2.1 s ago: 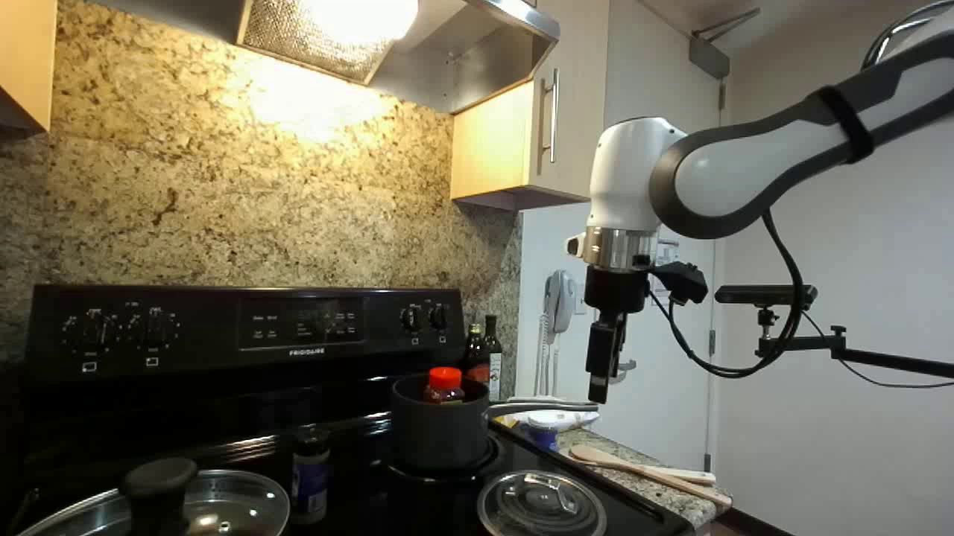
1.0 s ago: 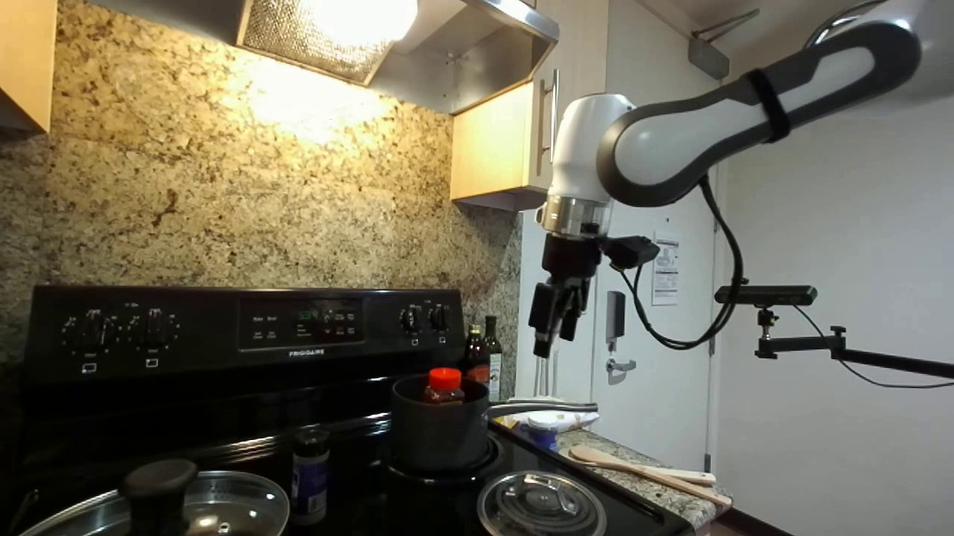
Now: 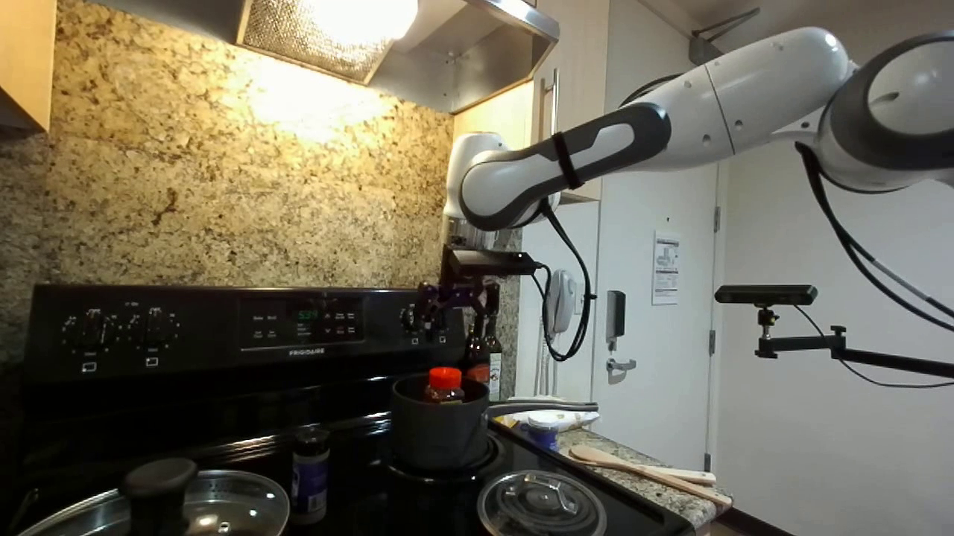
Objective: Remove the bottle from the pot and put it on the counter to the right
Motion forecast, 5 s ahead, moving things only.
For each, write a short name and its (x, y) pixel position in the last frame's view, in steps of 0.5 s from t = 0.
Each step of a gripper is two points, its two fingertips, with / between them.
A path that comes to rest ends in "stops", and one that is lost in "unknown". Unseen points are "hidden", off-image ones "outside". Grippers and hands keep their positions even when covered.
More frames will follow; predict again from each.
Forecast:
spice bottle with red cap: (443, 411) (443, 411) (443, 411) (442, 411) (441, 404) (438, 375) (447, 332) (489, 312) (541, 329) (557, 334) (590, 333)
gripper: (476, 336)/(432, 341) (472, 362)/(426, 365) (469, 370)/(423, 373) (460, 379)/(426, 381) (458, 379)/(428, 381) (456, 347)/(427, 348) (464, 301)/(436, 301) (509, 283)/(481, 279) (564, 300)/(534, 294) (573, 306)/(542, 300) (613, 300)/(582, 294)

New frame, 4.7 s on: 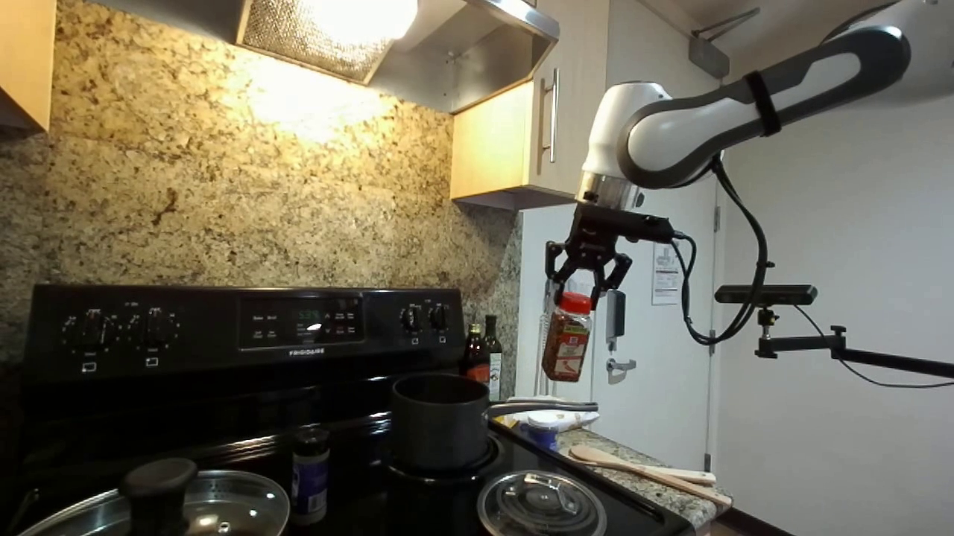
spice bottle with red cap: (568, 338) (610, 328) (624, 353) (635, 380) (642, 399) (645, 409) (642, 428) (634, 443) (628, 449) stops
gripper: (590, 308)/(559, 303) (632, 299)/(602, 293) (665, 335)/(634, 329) (661, 360)/(630, 356) (661, 363)/(631, 361) (659, 374)/(634, 376) (654, 393)/(632, 396) (646, 409)/(623, 411) (639, 417)/(616, 419) (643, 408)/(609, 412) (641, 380)/(606, 380)

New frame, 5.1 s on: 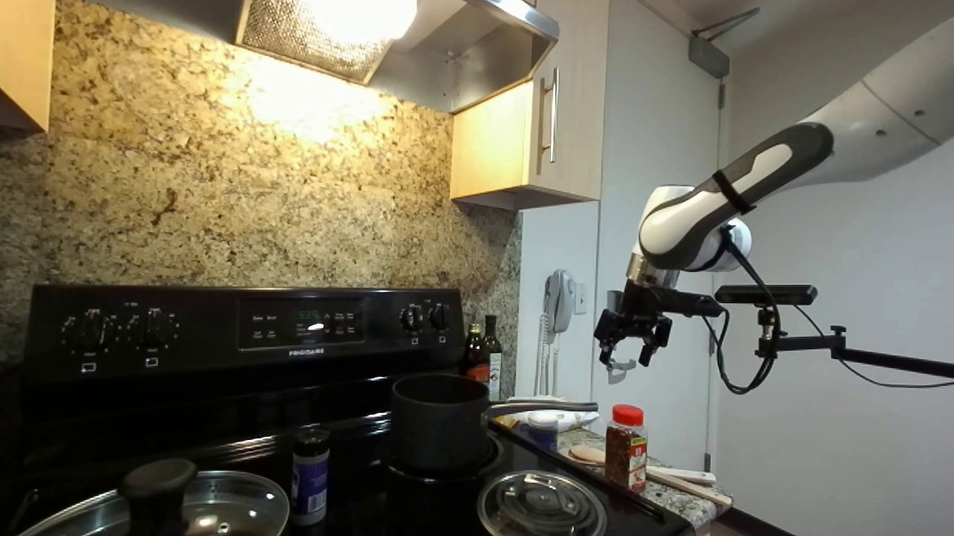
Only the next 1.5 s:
gripper: (642, 365)/(605, 363) (659, 328)/(620, 325) (686, 322)/(644, 323) (691, 328)/(649, 330)

